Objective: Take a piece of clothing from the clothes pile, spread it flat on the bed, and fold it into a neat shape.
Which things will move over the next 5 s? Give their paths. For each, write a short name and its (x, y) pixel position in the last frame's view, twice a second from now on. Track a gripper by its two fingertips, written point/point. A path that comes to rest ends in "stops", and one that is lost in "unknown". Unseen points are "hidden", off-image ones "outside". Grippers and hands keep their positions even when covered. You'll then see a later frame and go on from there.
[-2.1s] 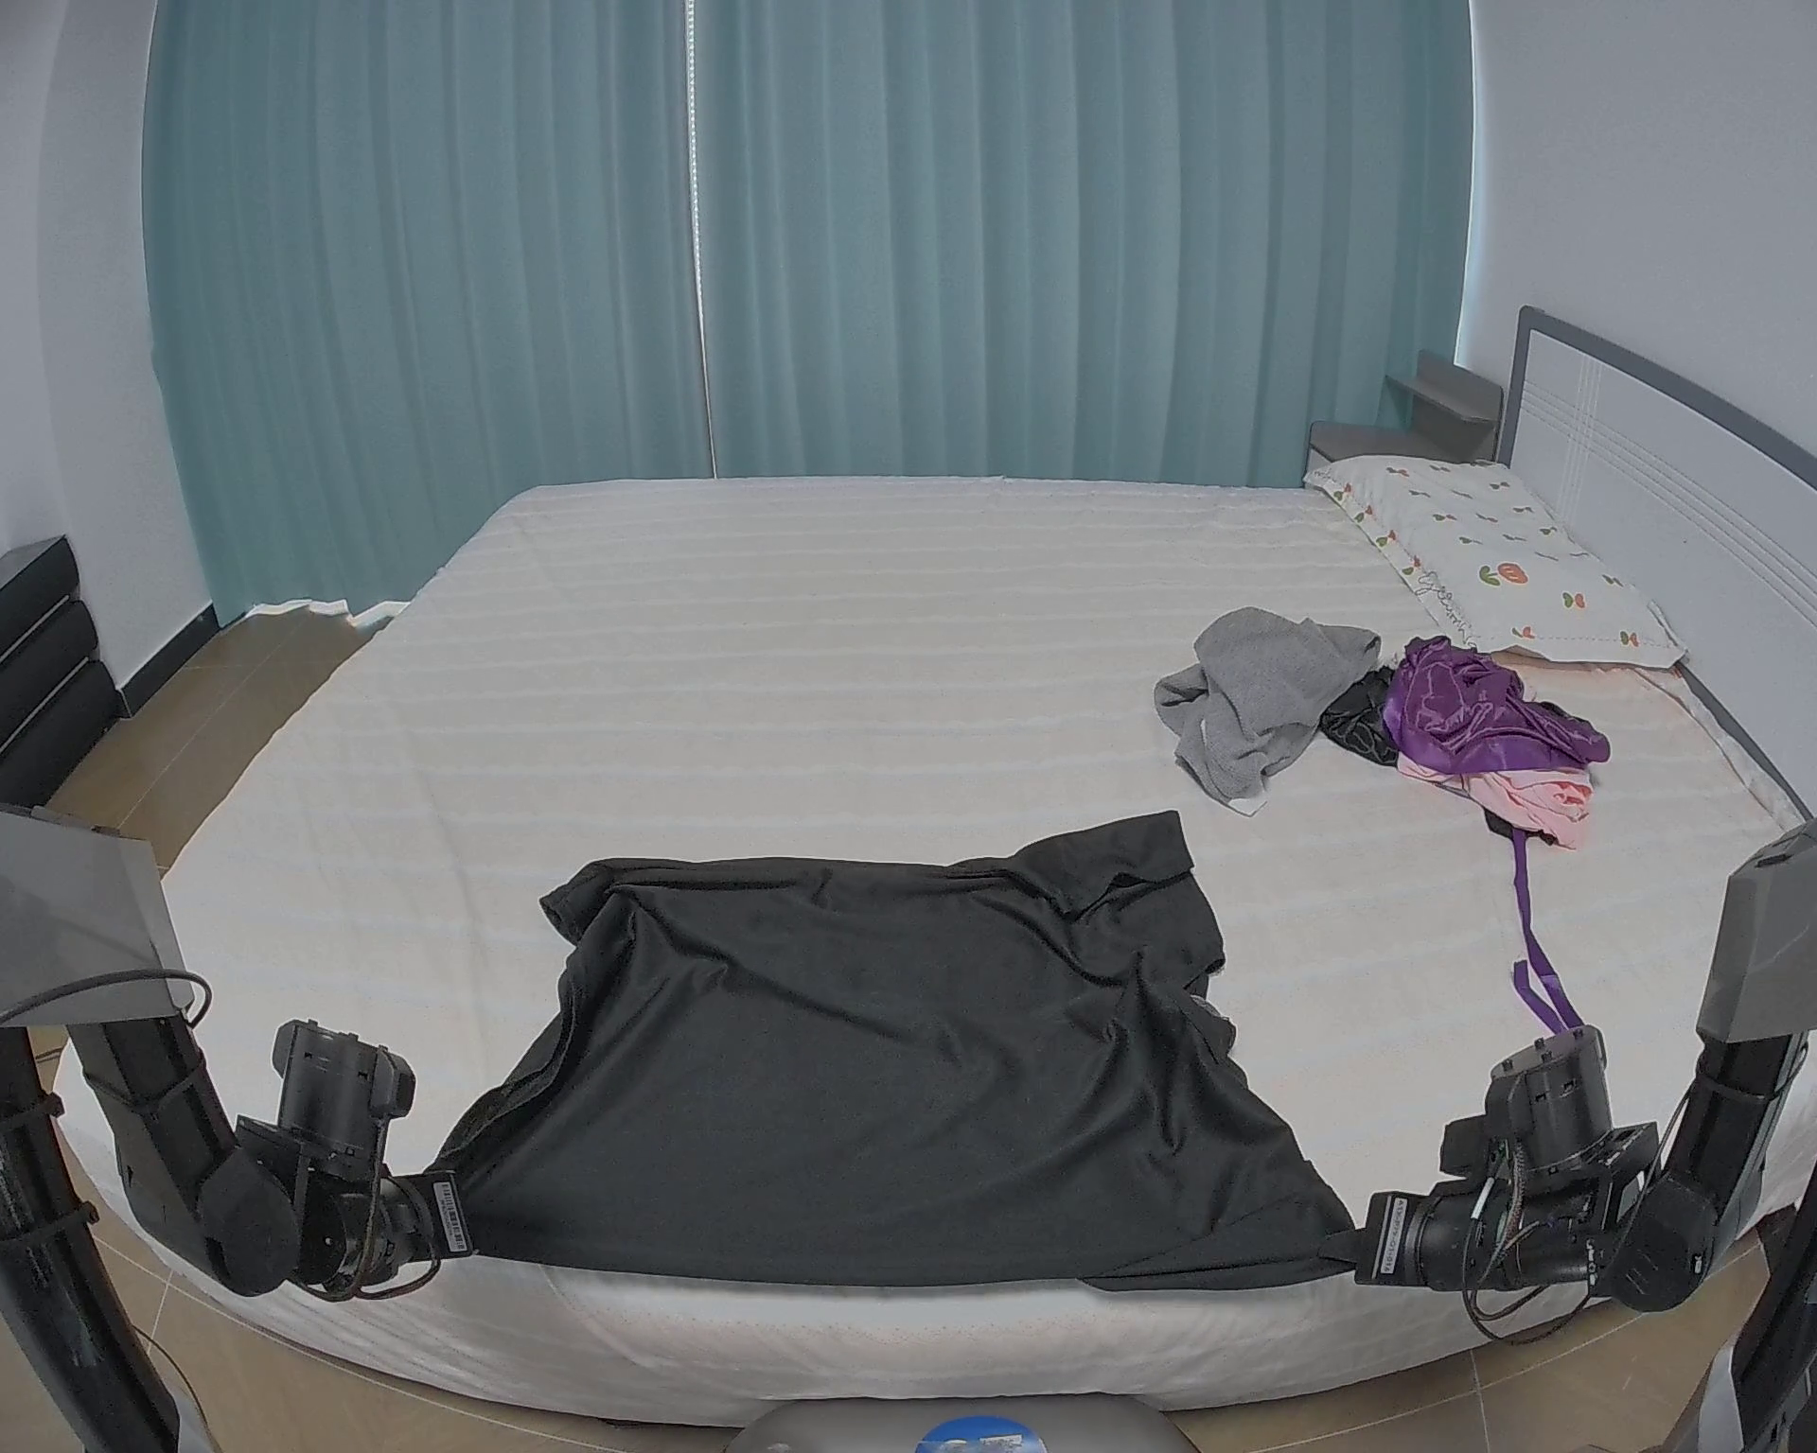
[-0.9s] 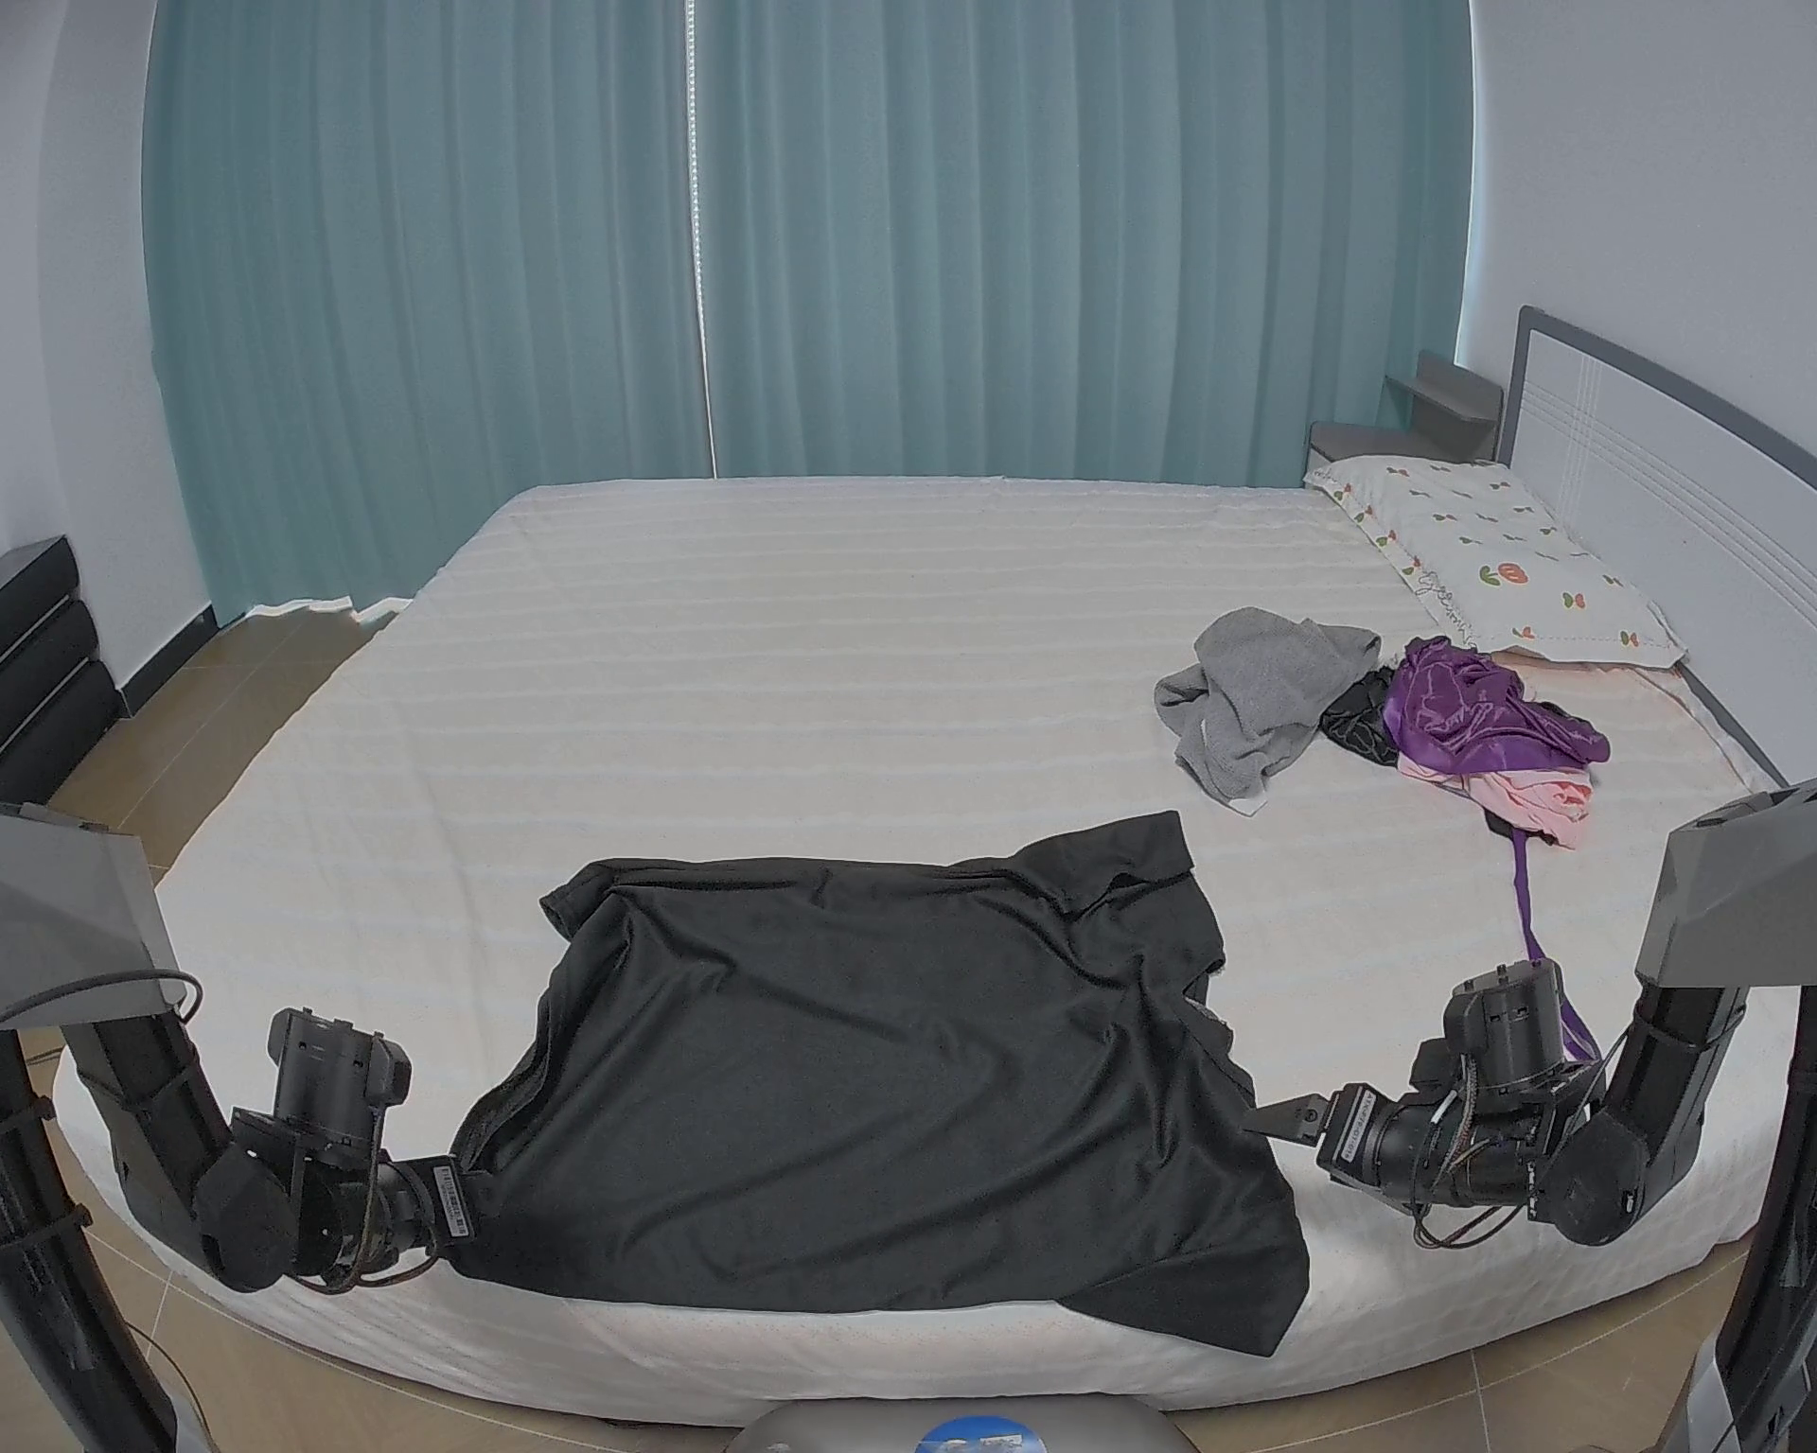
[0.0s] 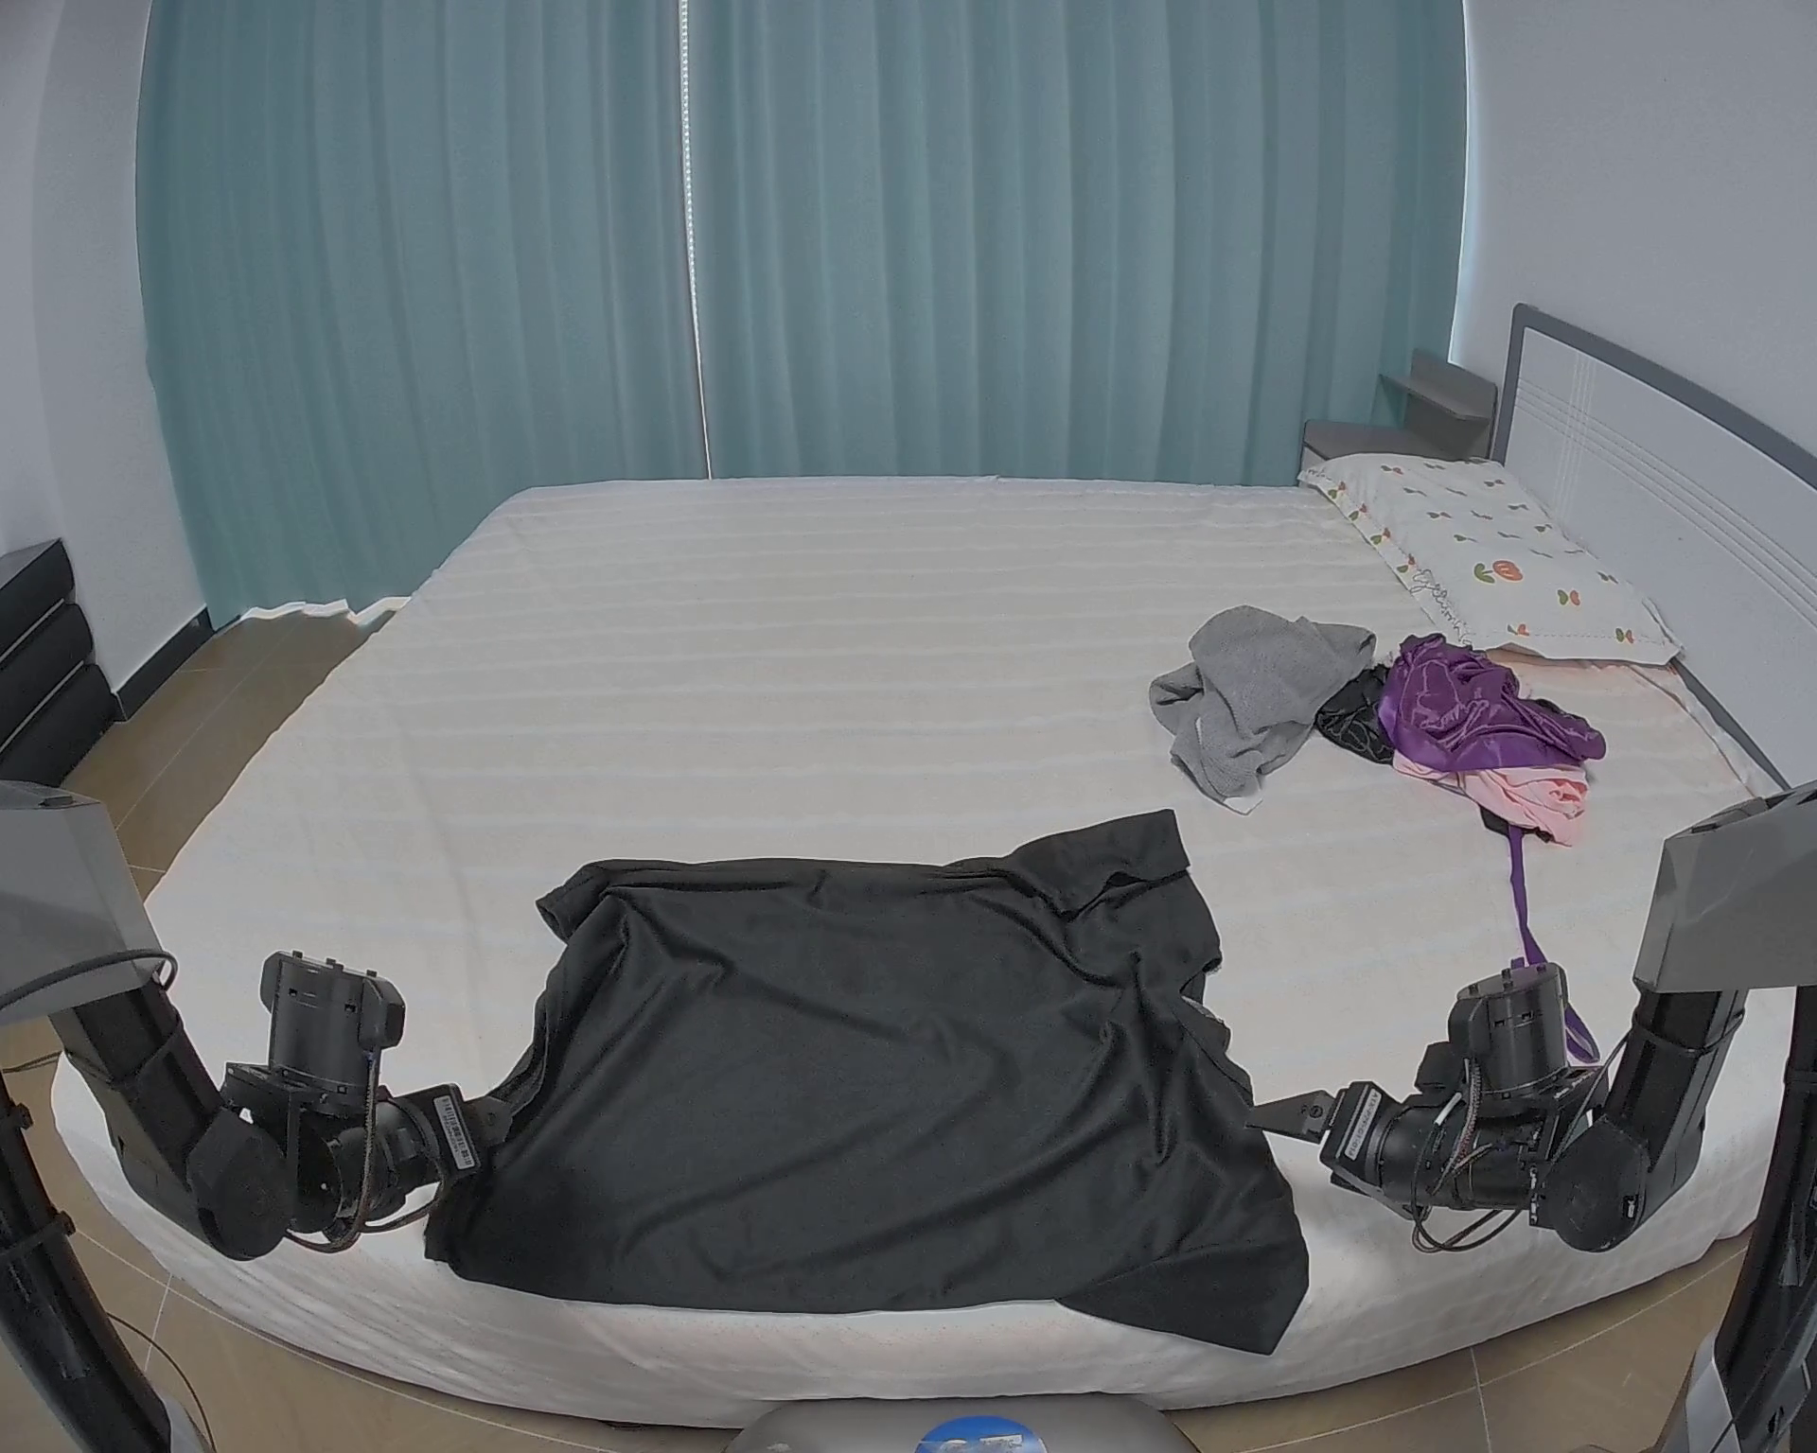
black T-shirt: (891, 1084) (911, 1093) (914, 1135) (914, 1135) (914, 1135) (914, 1135) (914, 1135) (904, 1131) (895, 1126) stops
robot's left gripper: (377, 1146)/(496, 1116) (403, 1134)/(521, 1094) (409, 1130)/(525, 1087) (446, 1059)/(553, 1000) (496, 948)/(597, 885) (561, 885)/(654, 827) (547, 918)/(634, 863) (544, 942)/(612, 899) (545, 864)/(552, 859) (516, 824)/(522, 819) (522, 844)/(527, 839)
robot's right gripper: (1253, 1119)/(1336, 1175) (1252, 1104)/(1334, 1160) (1251, 1106)/(1333, 1162) (1251, 1109)/(1332, 1165) (1247, 1111)/(1326, 1170) (1232, 1120)/(1310, 1180) (1227, 1134)/(1306, 1192) (1224, 1137)/(1304, 1194) (1224, 1137)/(1304, 1194) (1224, 1126)/(1303, 1184) (1233, 1067)/(1307, 1129)

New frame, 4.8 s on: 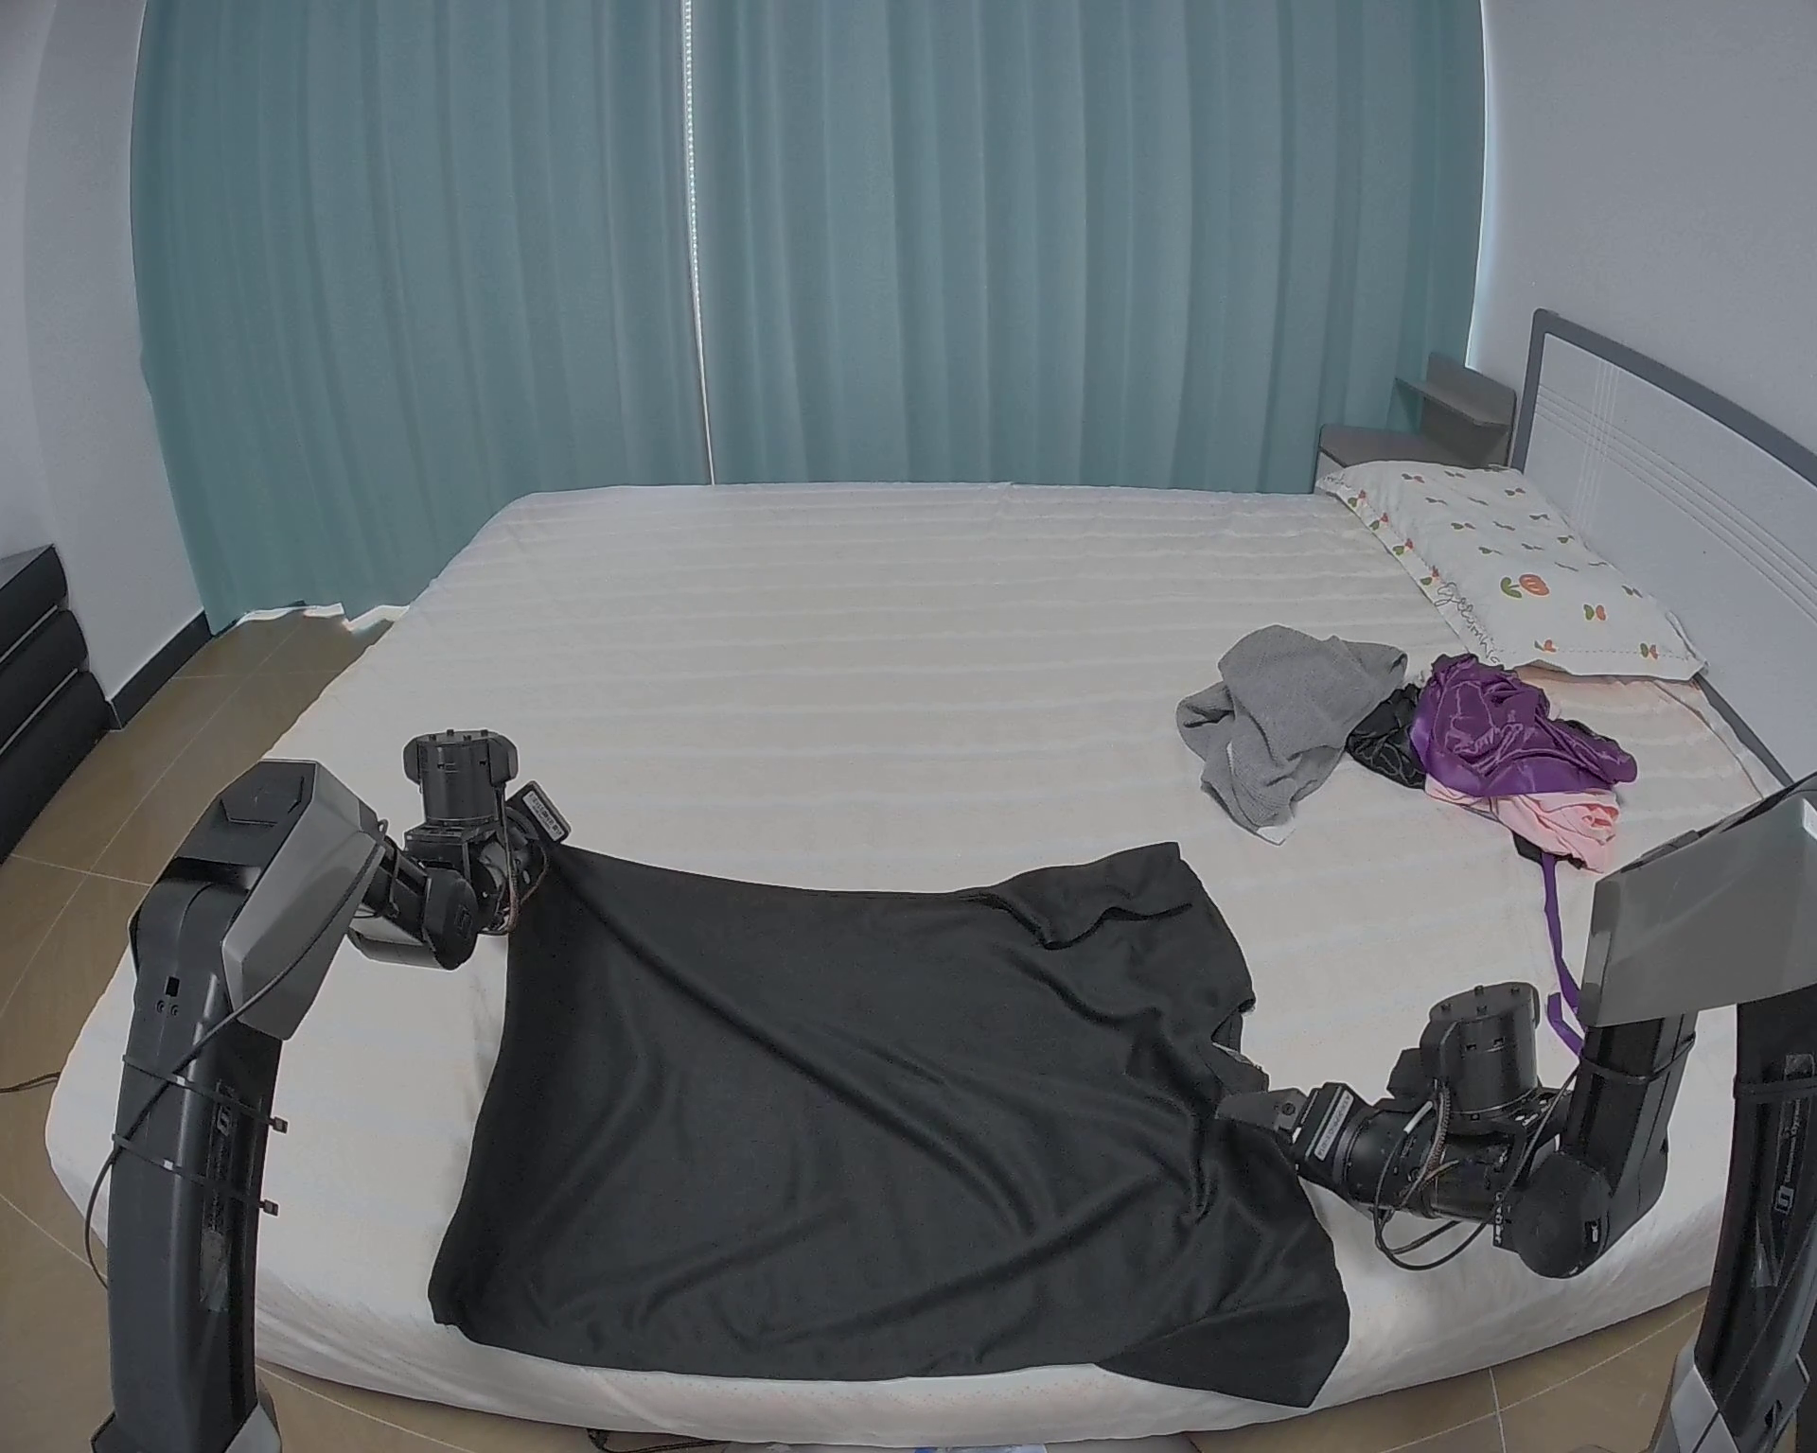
black T-shirt: (883, 1121) (886, 1129) (886, 1129) (886, 1129) (886, 1129) (886, 1129) (893, 1108) stops
robot's left gripper: (519, 829)/(525, 824) (525, 864)/(531, 859) (524, 881)/(529, 876) (518, 886)/(524, 881) (519, 887)/(525, 883) (520, 889)/(526, 884) (520, 881)/(526, 876) (516, 855)/(522, 849) (503, 870)/(551, 827) (489, 890)/(562, 822) (483, 948)/(562, 874)
robot's right gripper: (1226, 1110)/(1304, 1169) (1230, 1002)/(1305, 1067) (1211, 867)/(1293, 936) (1161, 865)/(1243, 928) (1173, 869)/(1253, 927) (1201, 916)/(1219, 928) (1230, 844)/(1234, 847) (1244, 781)/(1248, 784) (1214, 818)/(1248, 840) (1216, 835)/(1295, 891) (1240, 937)/(1319, 1002)

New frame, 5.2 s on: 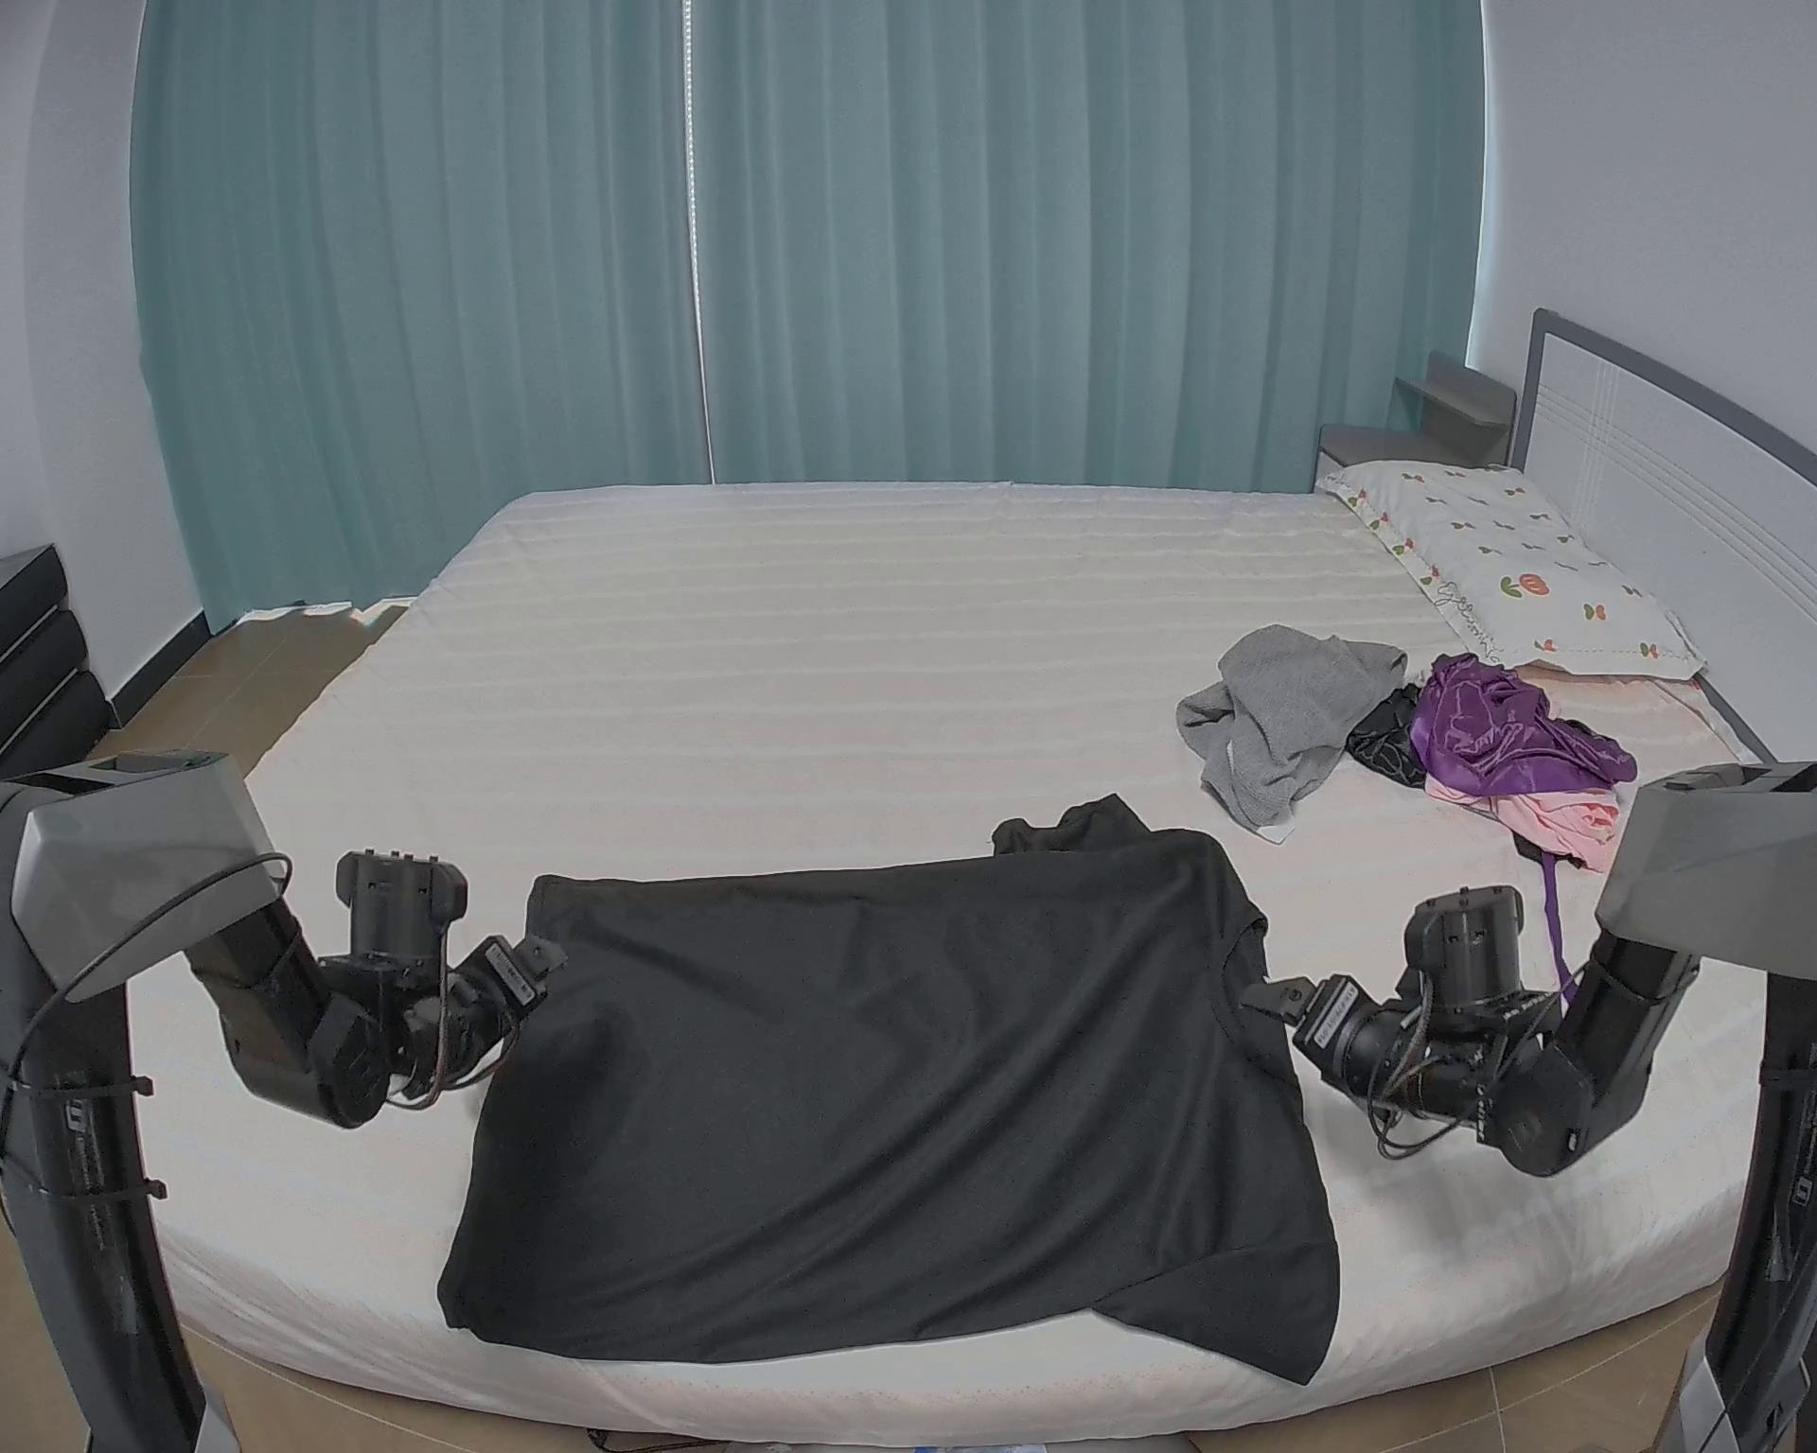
black T-shirt: (903, 1101) (903, 1101) (903, 1050) (900, 1039) (878, 1045) (860, 1050) (860, 1050) (860, 1050) (859, 1050) (854, 1043) (851, 1022)
robot's left gripper: (474, 1035)/(557, 958) (471, 1116)/(552, 1035) (469, 1120)/(551, 1039) (472, 1120)/(552, 1037) (468, 1134)/(554, 1057) (407, 1206)/(499, 1145) (391, 1219)/(479, 1162) (415, 1236)/(457, 1211) (409, 1205)/(414, 1202) (398, 1191)/(403, 1188) (401, 1190)/(406, 1187)
robot's right gripper: (1250, 997)/(1327, 1070) (1263, 1091)/(1329, 1169) (1257, 1116)/(1324, 1191) (1257, 1115)/(1324, 1190) (1257, 1110)/(1323, 1186) (1256, 1113)/(1323, 1188) (1254, 1114)/(1321, 1189) (1250, 1121)/(1319, 1193) (1219, 1130)/(1305, 1186) (1240, 1137)/(1247, 1141) (1236, 1034)/(1241, 1037)

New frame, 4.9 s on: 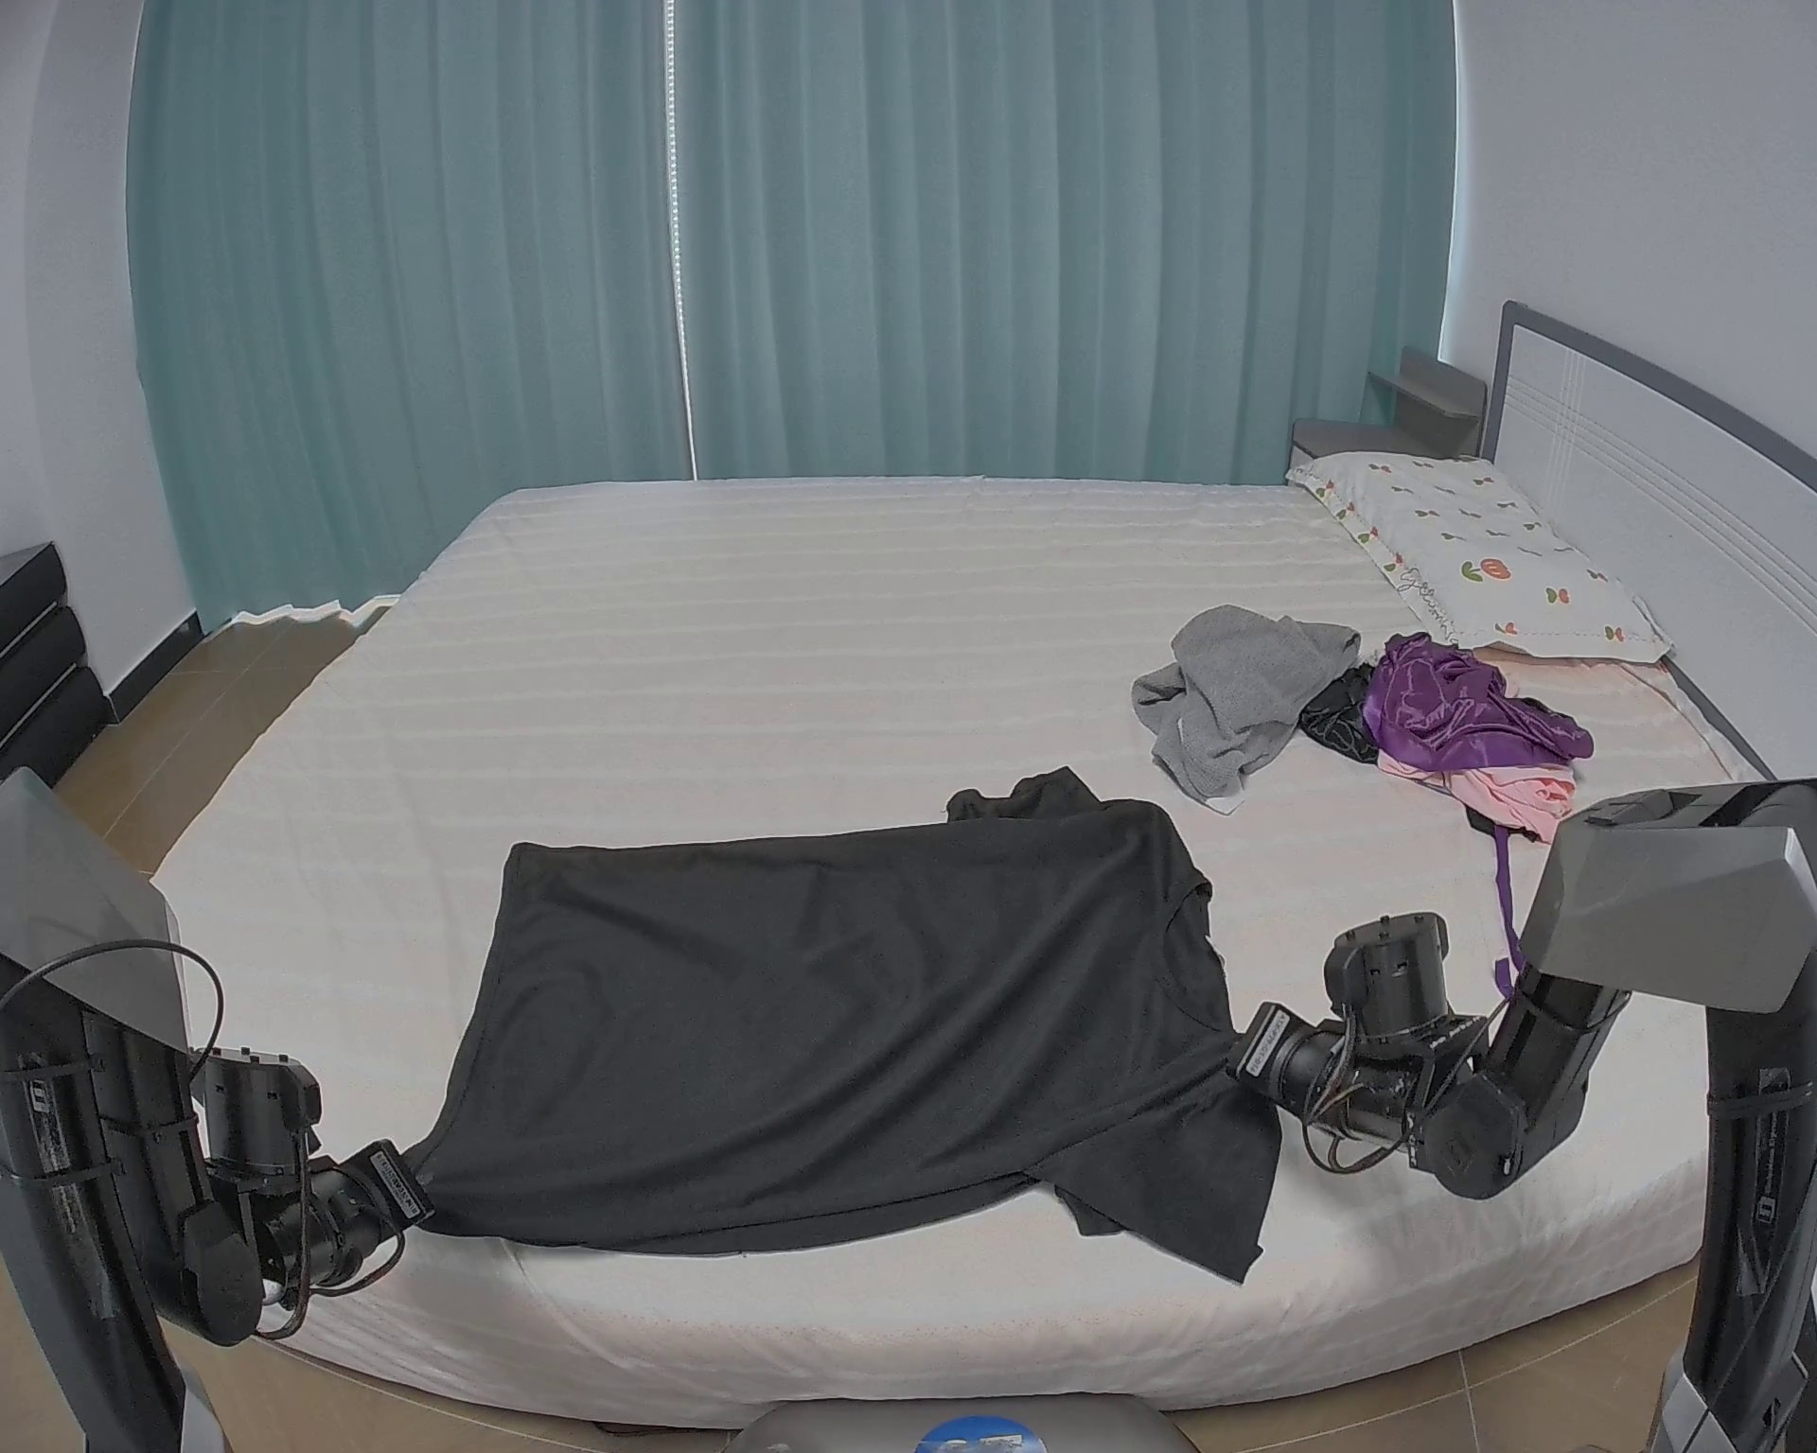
black T-shirt: (852, 1025) (847, 1013) (846, 1010) (846, 1010) (846, 1010) (848, 1014) (856, 1029) (866, 1051) (872, 1065) stops
robot's left gripper: (401, 1191)/(406, 1187) (402, 1191)/(407, 1188) (405, 1195)/(410, 1192) (407, 1196)/(412, 1193) (408, 1196)/(413, 1193) (408, 1197)/(413, 1194) (407, 1198)/(412, 1195) (403, 1228)/(408, 1225) (398, 1248)/(404, 1246) (373, 1262)/(439, 1241) (362, 1247)/(465, 1207)
robot's right gripper: (1240, 1053)/(1245, 1057) (1208, 984)/(1214, 987) (1171, 970)/(1240, 1009) (1180, 1081)/(1273, 1125) (1166, 1127)/(1258, 1161) (1231, 1148)/(1236, 1150) (1294, 1174)/(1299, 1176) (1337, 1256)/(1342, 1257) (1345, 1302)/(1350, 1302) (1278, 1276)/(1357, 1287) (1237, 1189)/(1332, 1214)

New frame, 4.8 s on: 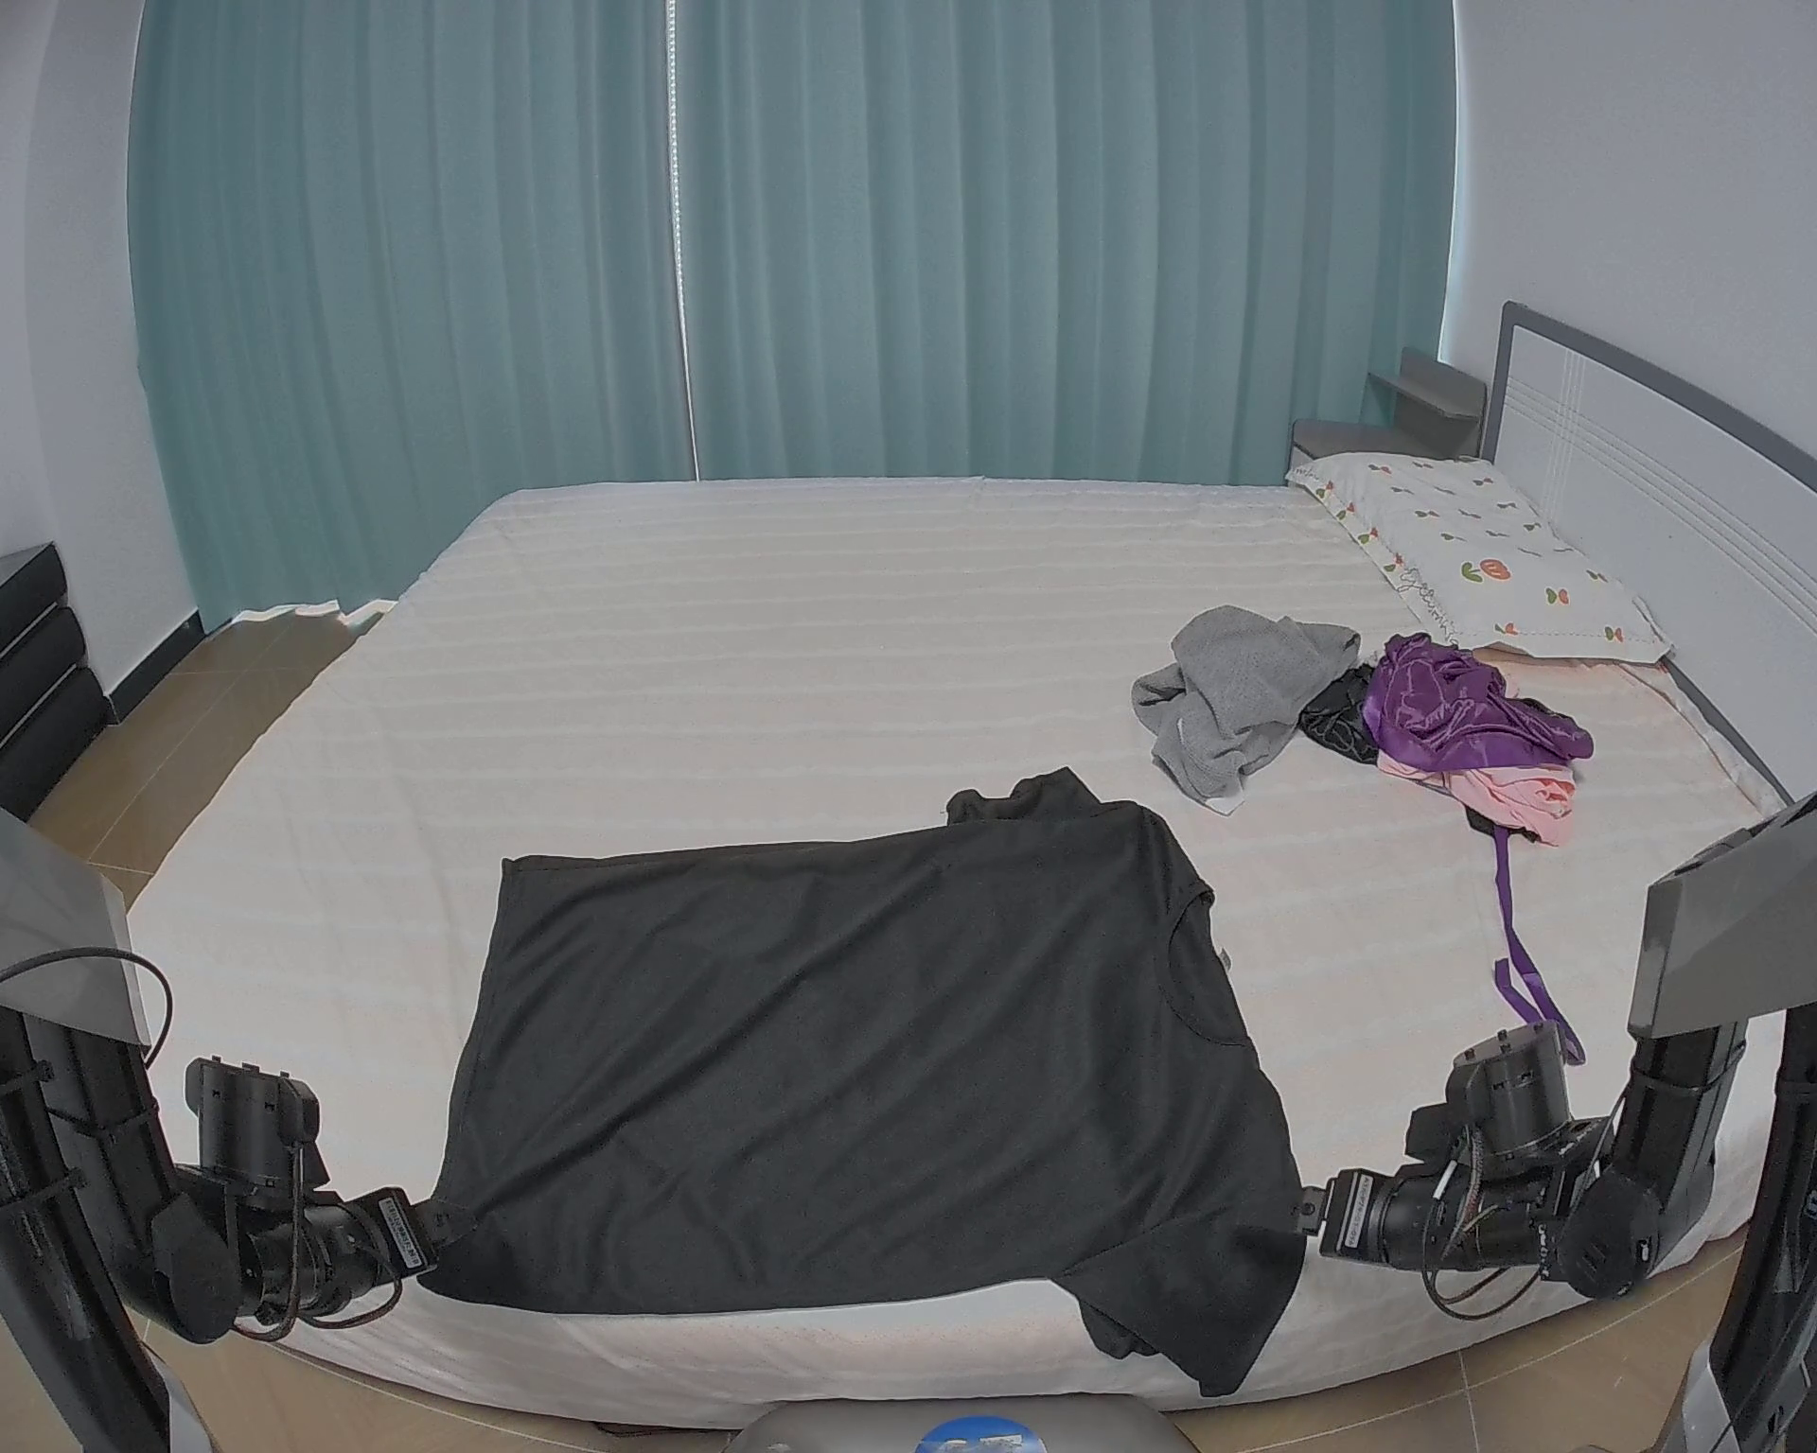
black T-shirt: (872, 1076) (872, 1076) (880, 1078) (880, 1080) (881, 1082) (898, 1088) (920, 1102) (922, 1125) stops
robot's left gripper: (363, 1259)/(467, 1223) (361, 1240)/(462, 1200) (362, 1242)/(463, 1201) (364, 1240)/(466, 1200) (366, 1219)/(461, 1167) (367, 1217)/(462, 1164) (387, 1196)/(482, 1140) (411, 1067)/(499, 999) (477, 897)/(560, 825) (542, 902)/(614, 830) (537, 901)/(606, 832)
robot's right gripper: (1247, 1214)/(1343, 1236) (1264, 1188)/(1314, 1200) (1317, 1226)/(1323, 1228) (1301, 1219)/(1354, 1232) (1294, 1173)/(1381, 1214) (1295, 1168)/(1380, 1212) (1292, 1148)/(1375, 1193) (1290, 1144)/(1370, 1195) (1289, 1104)/(1355, 1172) (1278, 1111)/(1340, 1180) (1274, 1125)/(1337, 1193)

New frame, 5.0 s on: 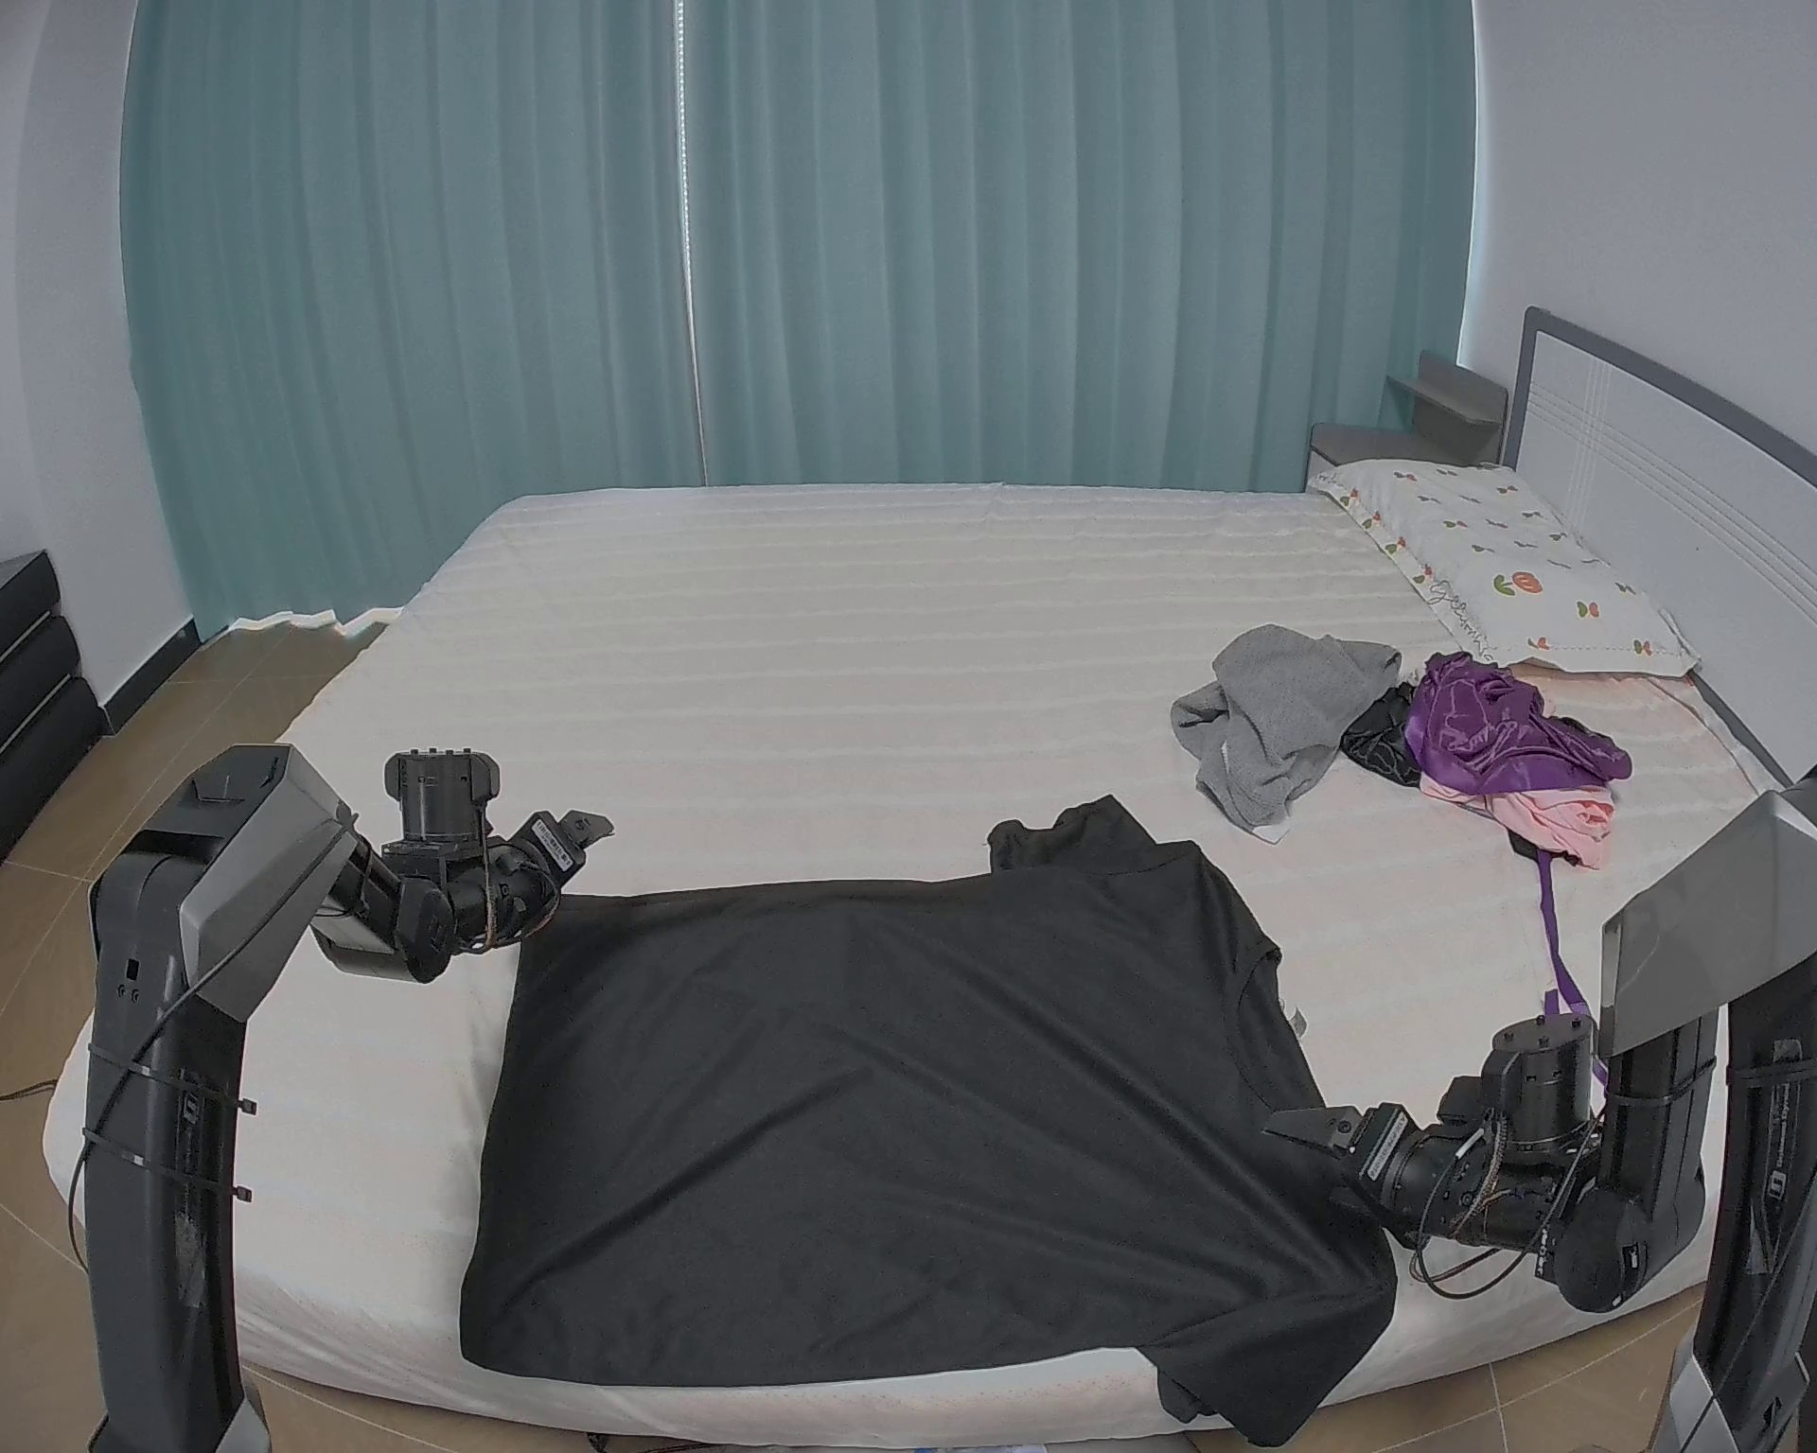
black T-shirt: (923, 1129) (923, 1129) (923, 1129) (921, 1126) (916, 1119) (911, 1112) (908, 1110) (908, 1107) (904, 1088) stops
robot's left gripper: (537, 901)/(606, 832) (516, 901)/(585, 834) (521, 923)/(585, 872) (525, 873)/(530, 868) (524, 844)/(528, 839) (516, 828)/(521, 823) (508, 831)/(512, 826) (506, 827)/(511, 822) (498, 789)/(503, 784) (509, 798)/(514, 793) (502, 841)/(543, 796)
robot's right gripper: (1274, 1125)/(1337, 1193) (1274, 1128)/(1337, 1195) (1273, 1126)/(1336, 1194) (1232, 1049)/(1301, 1113) (1182, 875)/(1264, 936) (1160, 823)/(1246, 873) (1162, 850)/(1227, 886) (1199, 846)/(1203, 849) (1240, 763)/(1243, 766) (1233, 792)/(1237, 794) (1200, 809)/(1248, 841)

